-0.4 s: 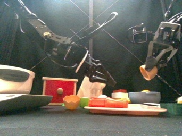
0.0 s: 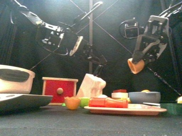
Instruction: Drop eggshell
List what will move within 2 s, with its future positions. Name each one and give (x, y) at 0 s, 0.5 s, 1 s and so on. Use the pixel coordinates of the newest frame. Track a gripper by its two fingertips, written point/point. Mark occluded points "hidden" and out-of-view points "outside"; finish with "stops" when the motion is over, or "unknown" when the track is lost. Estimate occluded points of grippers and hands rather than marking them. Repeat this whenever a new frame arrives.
orange rounded eggshell half: (136, 66) (103, 73) (79, 75) (76, 83) (75, 88)
robot's left gripper: (98, 58)/(104, 59) (82, 58)/(88, 54) (63, 57)/(67, 52) (58, 56)/(61, 51) (58, 57)/(60, 51)
robot's right gripper: (136, 54)/(135, 67) (99, 63)/(102, 74) (75, 66)/(81, 76) (69, 79)/(78, 86) (66, 76)/(77, 85)

